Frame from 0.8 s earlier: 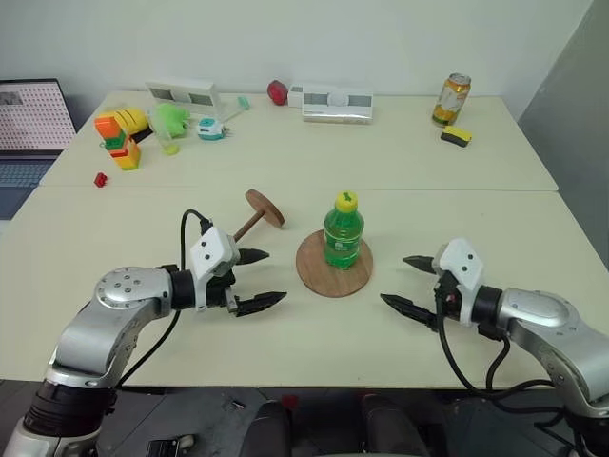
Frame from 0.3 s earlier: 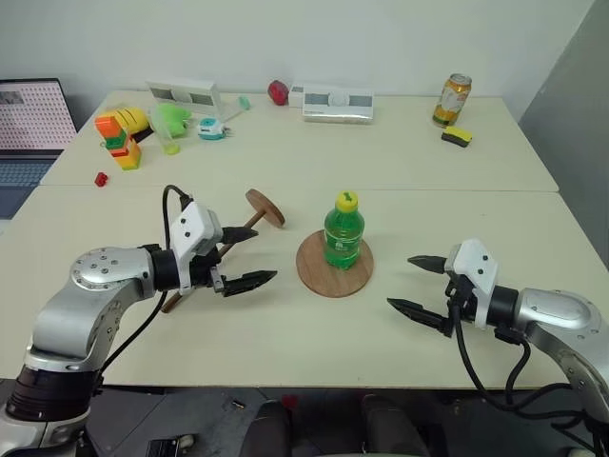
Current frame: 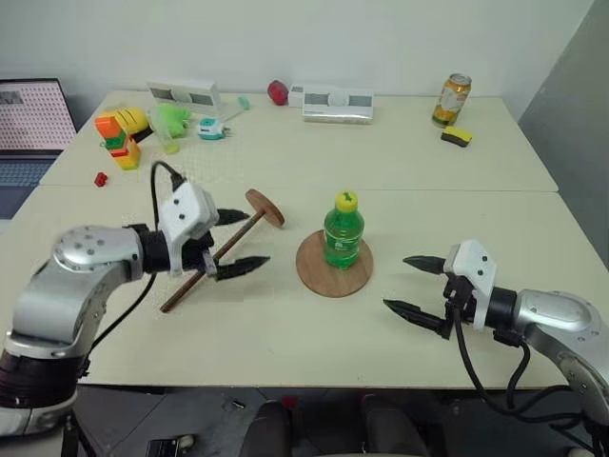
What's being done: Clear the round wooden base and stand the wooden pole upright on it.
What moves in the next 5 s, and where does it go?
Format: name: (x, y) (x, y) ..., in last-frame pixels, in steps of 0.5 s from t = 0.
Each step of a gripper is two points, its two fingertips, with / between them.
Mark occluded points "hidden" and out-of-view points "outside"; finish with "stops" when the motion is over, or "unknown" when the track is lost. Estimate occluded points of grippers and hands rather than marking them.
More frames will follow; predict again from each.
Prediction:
green plastic bottle with yellow cap: (344, 232) (344, 232) (341, 232) (339, 232) (338, 231) (369, 193) (443, 174) (454, 177) stops
wooden pole with disc top: (229, 245) (229, 245) (227, 246) (224, 247) (221, 248) (223, 248) (217, 249) stops
left gripper: (250, 216)/(270, 258) (226, 224)/(244, 260) (247, 225)/(259, 266) (269, 227)/(275, 273) (280, 222)/(285, 272) (288, 212)/(298, 260) (294, 201)/(308, 247) (296, 202)/(310, 248) (284, 213)/(297, 256) (234, 211)/(254, 242) (217, 238)/(235, 268)
right gripper: (402, 260)/(383, 300) (396, 260)/(375, 303) (378, 245)/(356, 282) (361, 229)/(337, 261) (343, 221)/(321, 247) (375, 189)/(350, 205) (445, 169)/(425, 182) (456, 177)/(430, 188) (453, 207)/(417, 224) (395, 236)/(374, 267) (356, 240)/(341, 280)

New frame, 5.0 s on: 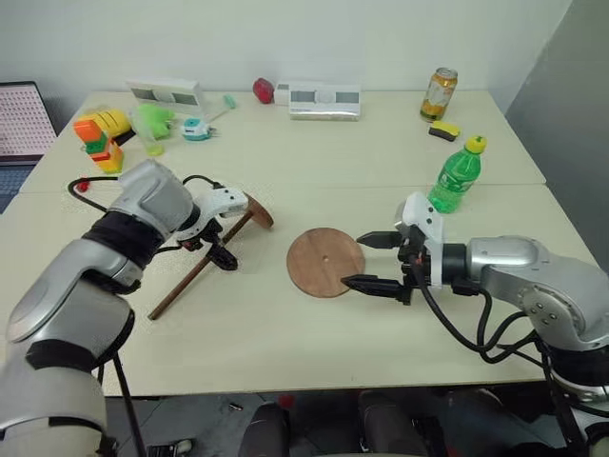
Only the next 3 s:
wooden pole with disc top: (217, 249) (215, 244) (268, 158) (298, 173) (329, 187) (336, 195) (334, 198)
left gripper: (217, 238)/(235, 268) (213, 246)/(223, 255) (276, 169)/(280, 174) (311, 181)/(315, 188) (347, 193)/(350, 202) (357, 198)/(360, 207) (353, 201)/(357, 210)
right gripper: (356, 240)/(341, 280) (352, 238)/(335, 278) (354, 234)/(337, 275) (366, 241)/(348, 281) (378, 248)/(359, 286) (383, 251)/(364, 289) (383, 252)/(364, 290)

